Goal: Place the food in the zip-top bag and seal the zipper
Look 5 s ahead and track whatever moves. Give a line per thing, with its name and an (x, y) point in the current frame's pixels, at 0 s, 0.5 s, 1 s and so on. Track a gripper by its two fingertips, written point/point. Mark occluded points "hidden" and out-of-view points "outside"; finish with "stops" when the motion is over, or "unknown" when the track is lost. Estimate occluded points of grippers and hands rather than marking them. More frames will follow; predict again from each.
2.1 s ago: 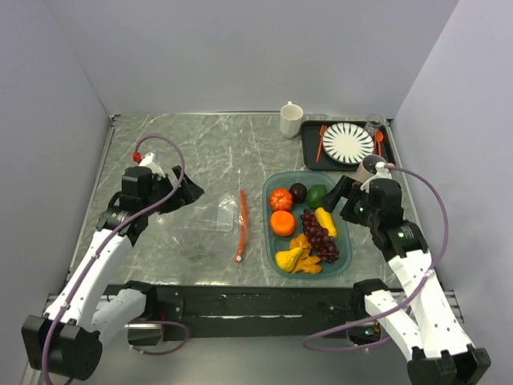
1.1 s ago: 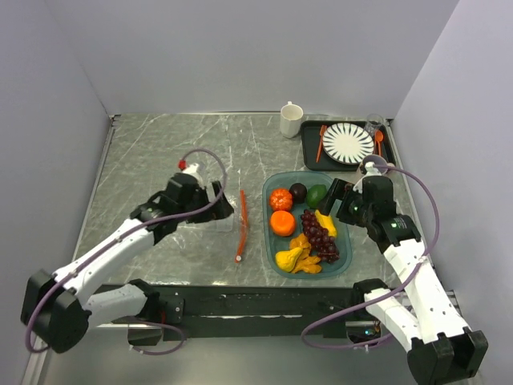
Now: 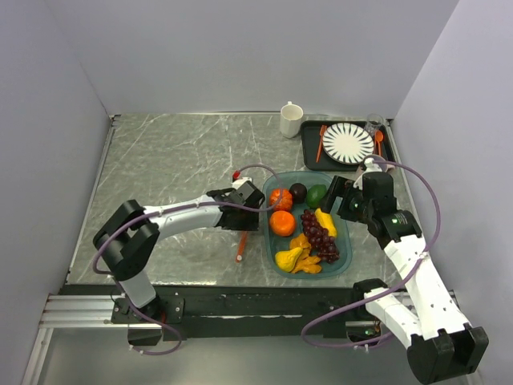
clear zip-top bag with orange zipper: (206, 225) (204, 225) (201, 223) (197, 222) (194, 224) (191, 225) (190, 225) (190, 225) (199, 223) (204, 224) (205, 225)
robot's left gripper: (235, 227)/(252, 227) (242, 230)/(242, 230) (237, 219)/(237, 219) (227, 213)/(227, 213) (224, 216)/(224, 216) (218, 217)/(218, 217) (215, 215)/(215, 215) (214, 215)/(214, 215) (196, 219)/(196, 219) (208, 211)/(217, 209) (217, 219)/(233, 216)
robot's right gripper: (319, 203)/(344, 210) (319, 203)/(343, 210) (307, 201)/(327, 208) (257, 216)/(272, 220) (227, 209)/(241, 211) (218, 213)/(223, 214) (218, 215)/(227, 215) (214, 220)/(214, 220) (236, 217)/(236, 217) (234, 219)/(234, 219) (232, 220)/(232, 220)

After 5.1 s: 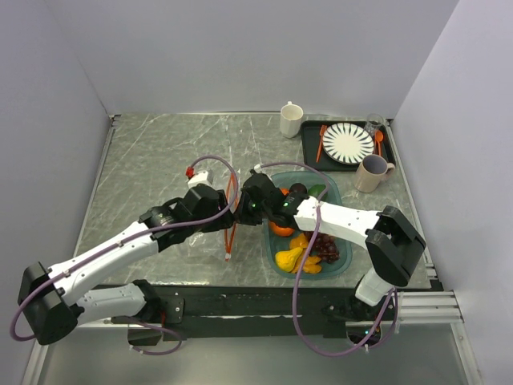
bunch of purple grapes: (319, 237) (319, 237) (319, 237) (319, 237) (319, 237) (319, 238) (316, 240) (315, 236) (312, 235) (311, 230) (299, 221)
robot's left gripper: (216, 221)/(232, 218) (217, 223)/(228, 221) (208, 221)/(208, 221) (201, 219)/(201, 219) (210, 222)/(210, 222) (216, 221)/(216, 221) stops
robot's right gripper: (232, 220)/(232, 220) (231, 219)/(231, 219) (239, 221)/(239, 221) (237, 217)/(244, 218) (286, 208)/(311, 215) (308, 233)/(334, 239) (319, 237)/(319, 237) (317, 229)/(317, 229) (301, 230)/(323, 236) (307, 234)/(310, 235) (306, 215)/(310, 216)

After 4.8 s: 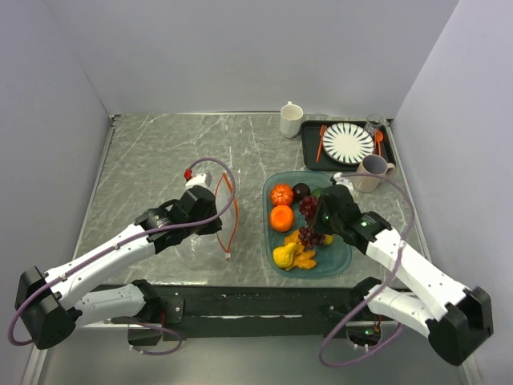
clear zip-top bag with orange zipper: (206, 225) (206, 225) (207, 226) (208, 227) (208, 228) (209, 228) (210, 227) (210, 227) (206, 231) (202, 235) (199, 238)
bunch of purple grapes: (311, 222) (279, 219) (252, 223) (240, 224) (238, 224) (238, 220) (233, 218) (232, 220) (229, 228) (226, 236) (225, 238)
robot's left gripper: (220, 223)/(220, 223) (220, 223)/(220, 223) (223, 224)/(223, 224) (225, 224)/(225, 224) (223, 222)/(223, 222) (224, 223)/(224, 223) (222, 225)/(222, 225) (219, 223)/(219, 223) (214, 221)/(214, 221) (212, 228)/(212, 228) (213, 235)/(213, 235)
robot's right gripper: (310, 222)/(313, 223) (283, 215)/(286, 215) (243, 224)/(247, 224) (229, 214)/(233, 215) (234, 223)/(238, 224) (234, 217)/(239, 218) (228, 210)/(232, 212) (231, 216)/(235, 217) (219, 207)/(238, 210) (238, 231)/(255, 233) (226, 244)/(244, 246)

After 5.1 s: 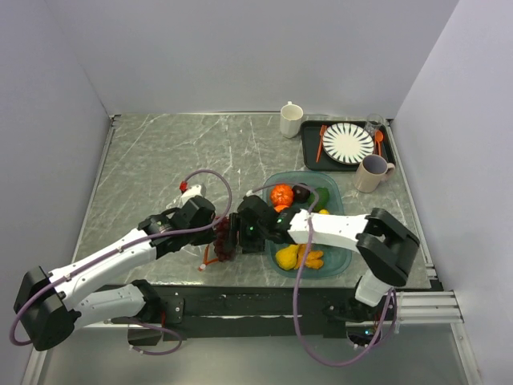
clear zip-top bag with orange zipper: (199, 238) (198, 237) (201, 236) (209, 228) (207, 227) (205, 232) (203, 231) (202, 222) (201, 214) (202, 208) (215, 214)
bunch of purple grapes: (224, 238) (217, 237) (219, 232) (227, 217) (225, 222) (220, 228) (217, 228) (212, 220) (206, 212) (204, 210) (205, 219)
robot's left gripper: (213, 235)/(213, 235) (213, 234)/(213, 234) (214, 233)/(214, 233) (228, 217)/(228, 217) (218, 222)/(218, 222) (209, 227)/(209, 227) (207, 228)/(207, 228) (207, 228)/(207, 228) (203, 227)/(203, 227) (184, 215)/(184, 215) (205, 211)/(205, 211)
robot's right gripper: (224, 249)/(242, 251) (217, 249)/(217, 250) (219, 238)/(219, 238) (228, 222)/(228, 222) (222, 228)/(238, 230) (235, 223)/(250, 224) (236, 228)/(247, 229) (233, 231)/(234, 231) (231, 221)/(231, 221) (221, 188)/(221, 188) (246, 206)/(251, 206)

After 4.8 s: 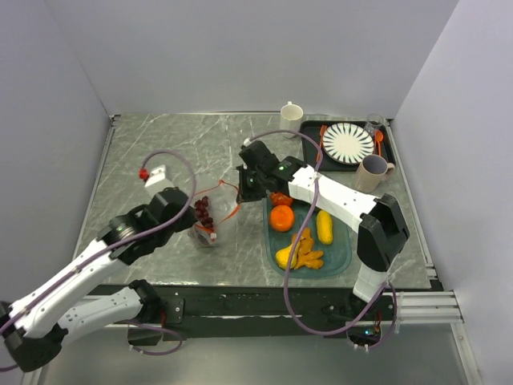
clear zip-top bag with orange zipper: (211, 212) (223, 218) stops
bunch of purple grapes: (204, 215) (209, 228) (209, 228) (209, 228) stops
yellow pear-shaped fruit: (287, 256) (287, 256) (287, 256) (285, 257) (283, 253) (267, 233) (244, 214) (228, 212) (224, 211) stops
robot's left gripper: (194, 211)/(194, 211) (213, 219)/(213, 219) (216, 215)/(216, 215) (215, 214)/(215, 214) (213, 214)/(213, 214) (213, 214)/(213, 214) (214, 215)/(214, 215) (213, 214)/(213, 214) (210, 212)/(210, 212) stops
robot's right gripper: (239, 201)/(239, 201) (263, 206)/(289, 208) (287, 242)/(310, 251) (280, 245)/(297, 252) (287, 249)/(287, 249) (280, 222)/(281, 222) (246, 205)/(248, 206) (224, 201)/(245, 200) (265, 203)/(291, 206) (285, 234)/(310, 238) (287, 244)/(306, 244)

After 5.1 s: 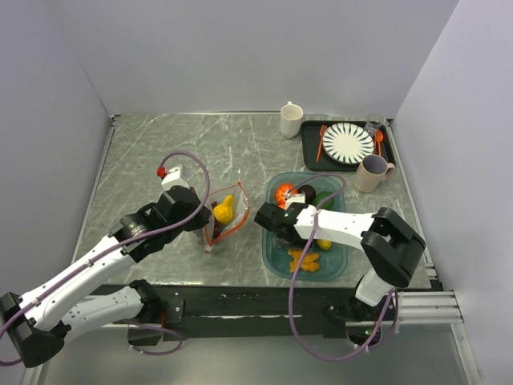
orange ginger root: (302, 253) (298, 247) (287, 253) (287, 252) (287, 251) (280, 250) (279, 245) (283, 224) (271, 218) (252, 227) (237, 212)
round orange: (283, 218) (283, 218) (283, 218) (283, 217) (283, 217) (284, 216) (286, 212) (285, 216) (281, 228) stops
small orange pumpkin: (286, 195) (286, 195) (286, 195) (286, 195) (286, 195) (291, 195) (297, 196) (298, 197) (298, 197) hidden hidden
dark purple plum: (306, 194) (306, 194) (306, 194) (306, 194) (306, 194) (312, 197) (316, 201) (317, 202) (317, 202) hidden hidden
green avocado: (324, 202) (324, 202) (324, 202) (324, 202) (324, 202) (329, 207) (333, 212) hidden hidden hidden hidden
yellow corn cob: (324, 233) (324, 233) (324, 233) (324, 233) hidden (322, 240) (321, 243) stops
robot's left gripper: (209, 212)/(209, 212) (209, 212)/(209, 212) (209, 213)/(209, 213) (210, 213)/(210, 213) (213, 213)/(213, 213) (214, 214)/(214, 214) (214, 214)/(214, 214) (214, 214)/(214, 214) (220, 215)/(220, 215) stops
robot's right gripper: (289, 244)/(307, 244) (285, 235)/(302, 236) (281, 233)/(287, 234) (288, 237)/(308, 240) (288, 254)/(306, 258) (284, 255)/(294, 258) (288, 253)/(288, 253) (294, 233)/(294, 233) (281, 230)/(281, 230) (263, 234)/(263, 234) (249, 217)/(249, 217)

